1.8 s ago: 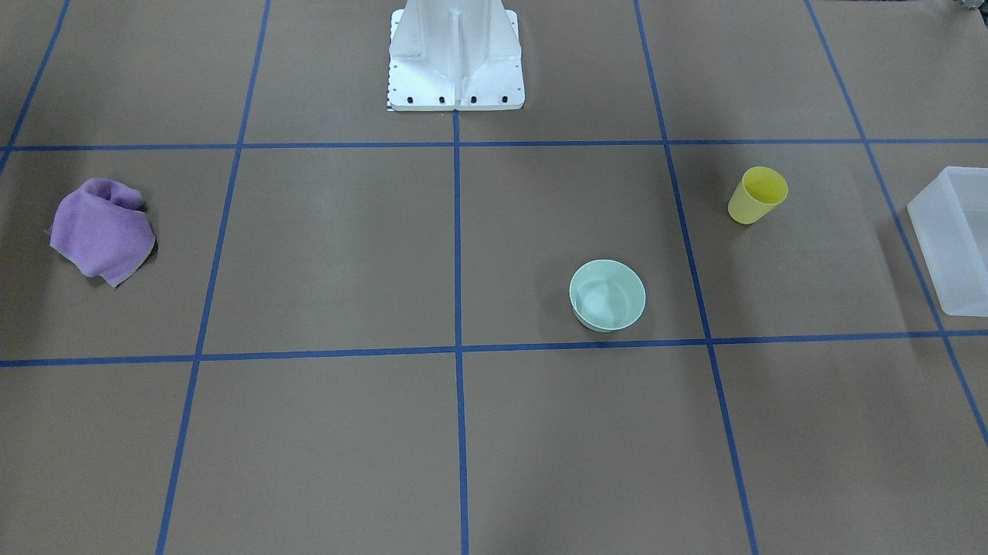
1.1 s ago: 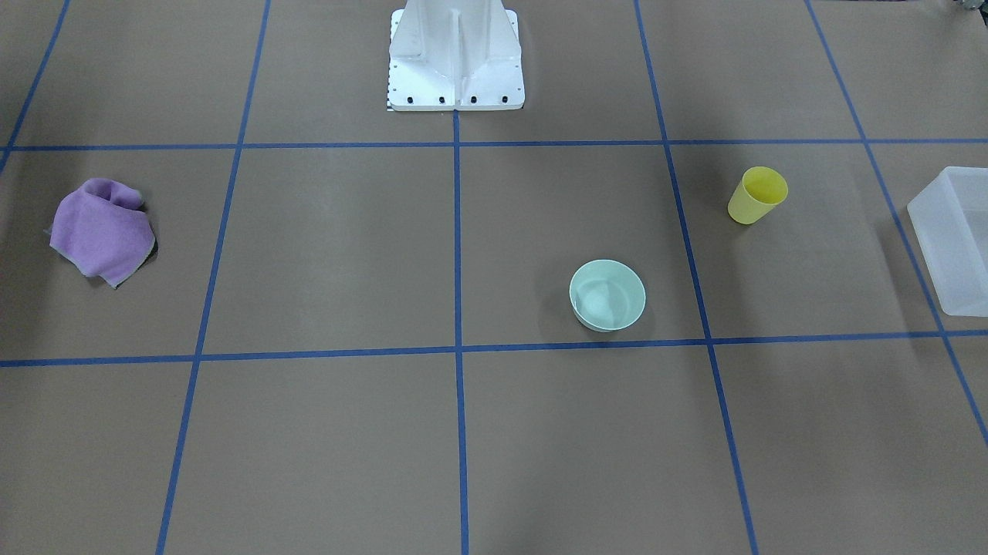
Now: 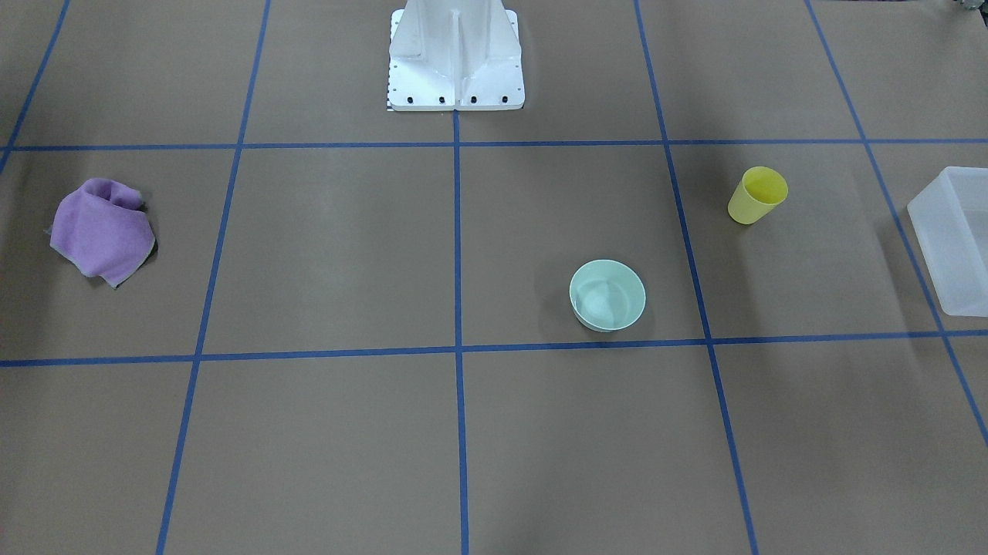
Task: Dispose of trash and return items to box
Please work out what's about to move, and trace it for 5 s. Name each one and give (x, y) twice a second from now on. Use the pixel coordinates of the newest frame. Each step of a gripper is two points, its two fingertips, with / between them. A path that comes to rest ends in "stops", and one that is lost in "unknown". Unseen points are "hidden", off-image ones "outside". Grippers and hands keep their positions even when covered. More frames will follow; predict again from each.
yellow cup: (756, 194) (756, 194) (756, 194) (756, 194) (756, 194) (756, 194) (755, 193) (755, 189) (771, 180) hidden hidden
robot's left gripper: outside outside outside/(952, 219) (888, 196)/(843, 200) (829, 187)/(785, 190) (805, 184)/(762, 186) (787, 188)/(759, 189) (770, 186)/(768, 186) (808, 179)/(807, 179) (934, 194)/(933, 194) outside

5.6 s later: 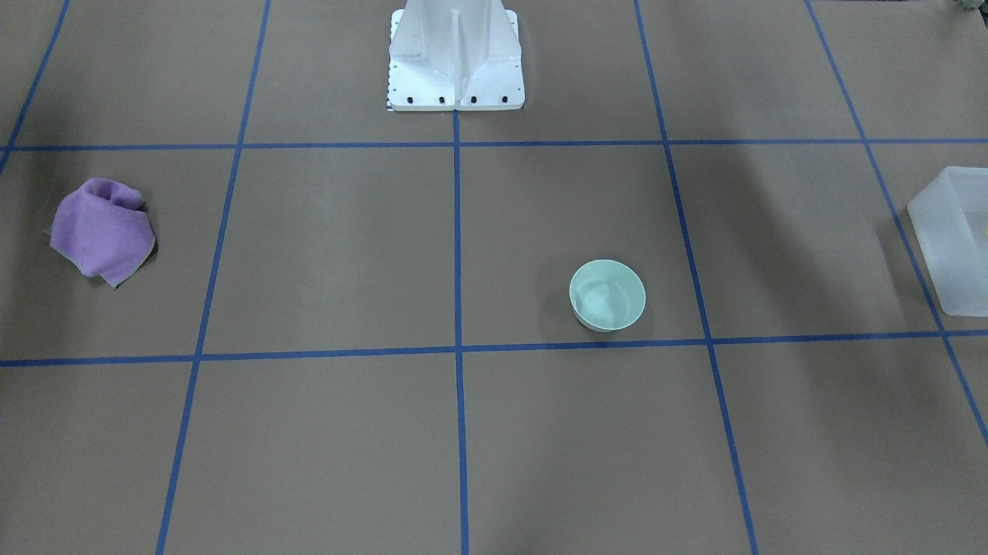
purple cloth: (103, 231) (103, 231) (103, 231) (103, 231) (103, 231) (103, 231) (103, 231) (103, 231) (103, 231) (95, 233) (78, 237)
robot's left gripper: outside outside outside outside outside outside outside outside/(965, 234) (898, 234)/(850, 248) (769, 247)/(721, 263) (700, 259)/(654, 272)
robot's right gripper: outside outside outside outside outside outside outside (99, 212)/(43, 236) (139, 205)/(87, 230) (116, 223)/(96, 232) (51, 225)/(50, 225)

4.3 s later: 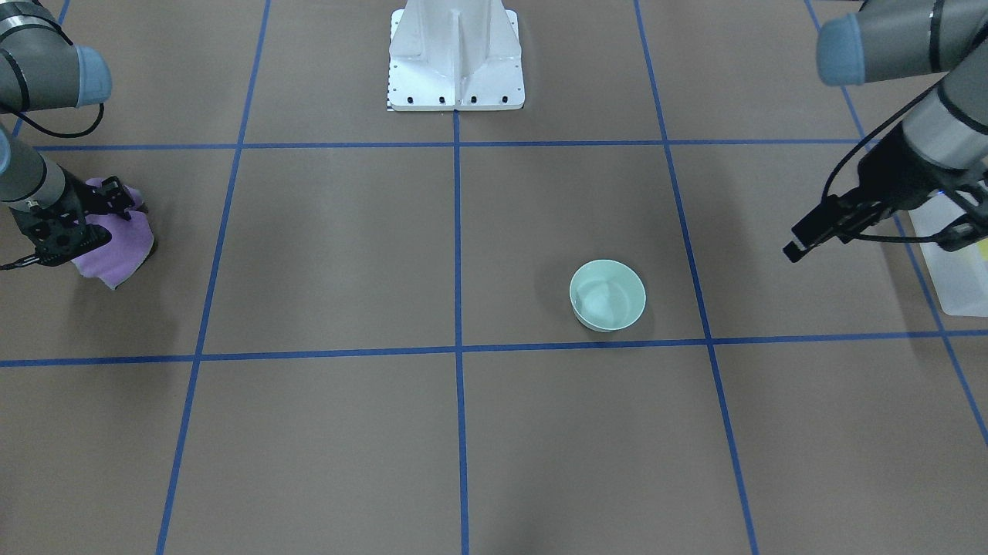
mint green bowl: (607, 294) (607, 294) (607, 294) (607, 294) (604, 289) (598, 278) (613, 273) (715, 289) (863, 258) (983, 233) hidden
purple cloth: (103, 231) (86, 235) (51, 225) (2, 199) hidden hidden hidden hidden hidden hidden hidden
robot's left gripper: (831, 241)/(783, 257) (727, 257)/(680, 271) (671, 266)/(627, 280) (660, 294)/(622, 306) (621, 296)/(606, 300) (599, 264)/(598, 264) (631, 265)/(630, 265) (740, 288)/(739, 288) (903, 279)/(902, 279) outside outside
robot's right gripper: (133, 212)/(85, 233) (84, 229)/(82, 230) outside outside outside outside outside outside outside outside outside

